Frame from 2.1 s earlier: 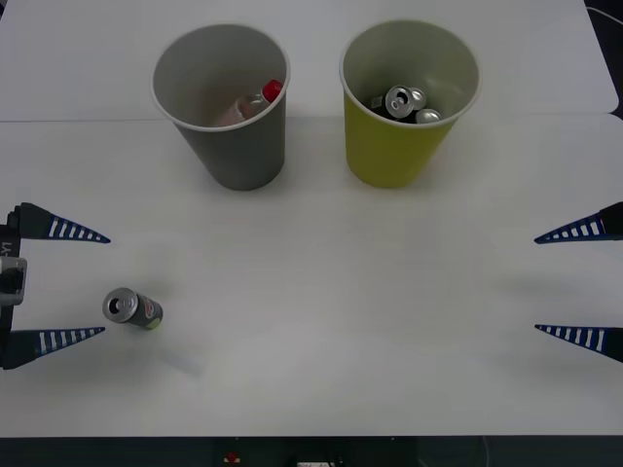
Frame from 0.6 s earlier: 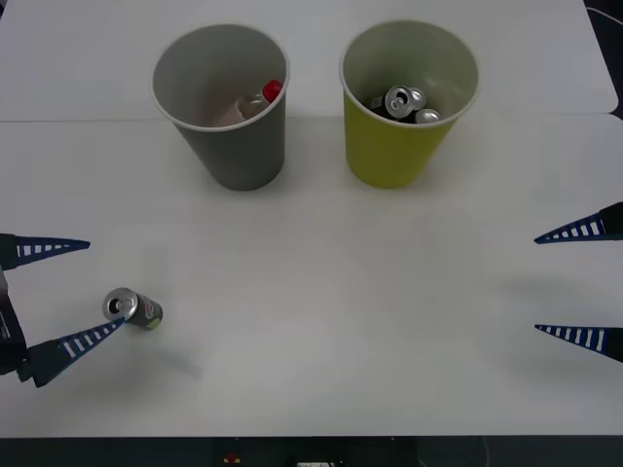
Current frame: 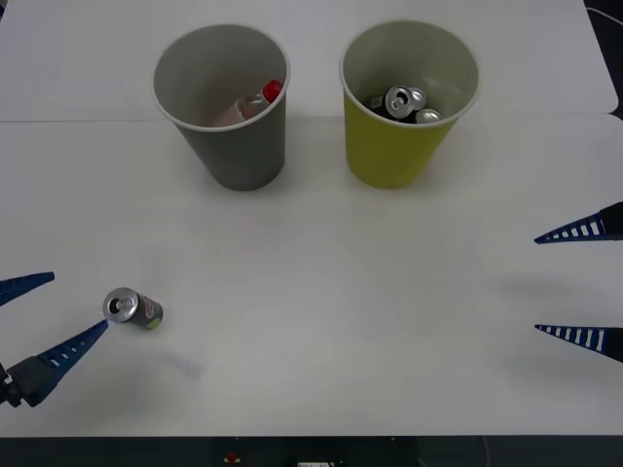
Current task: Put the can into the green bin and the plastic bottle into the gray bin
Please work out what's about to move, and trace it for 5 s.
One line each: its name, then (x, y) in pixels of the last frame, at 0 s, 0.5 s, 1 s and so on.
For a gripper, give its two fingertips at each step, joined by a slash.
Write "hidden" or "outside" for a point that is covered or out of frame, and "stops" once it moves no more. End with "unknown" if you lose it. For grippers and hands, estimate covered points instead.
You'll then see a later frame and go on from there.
black soda can: (132, 308) (132, 308) (132, 308) (132, 308) (132, 308) (132, 308) (132, 308) (132, 308) (133, 308) (140, 307) (148, 299)
robot's left gripper: (101, 325)/(52, 280) (83, 336)/(33, 308) (52, 372)/outside (84, 380)/(34, 355) (104, 376)/(56, 354) (140, 353)/(95, 332) (160, 333)/(114, 310) (172, 317)/(125, 293) (169, 307)/(138, 290) (157, 300)/(154, 298) (168, 289)/(164, 287)

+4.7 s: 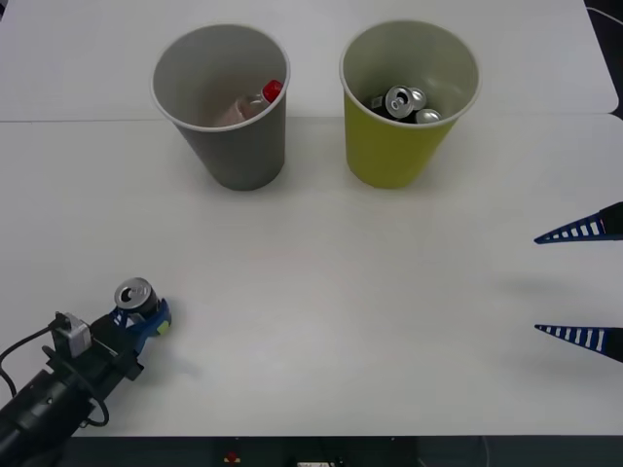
black soda can: (143, 306) (152, 292) (152, 276) (144, 258) (155, 244) (184, 221) (218, 194) (252, 167) (317, 109) (378, 59) (396, 72)
robot's left gripper: (160, 296)/(156, 294) (173, 283)/(169, 281) (175, 264)/(171, 262) (165, 249)/(162, 247) (184, 235)/(181, 233) (181, 224)/(177, 222) (212, 202)/(208, 200) (268, 170)/(264, 166) (330, 113)/(327, 108) (389, 58)/(385, 54) (424, 48)/(420, 44)

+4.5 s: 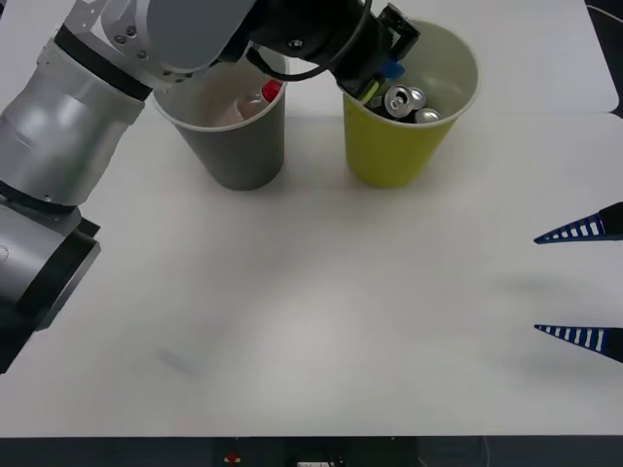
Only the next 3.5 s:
black soda can: (382, 55) (398, 73) (413, 91) (428, 108) stops
robot's left gripper: (392, 56)/(388, 52) (424, 48)/(421, 44) (433, 58)/(419, 42) (453, 66)/(411, 11) (413, 83)/(374, 18) (323, 155)/(302, 76) (235, 228)/(230, 144) (178, 292)/(179, 209)

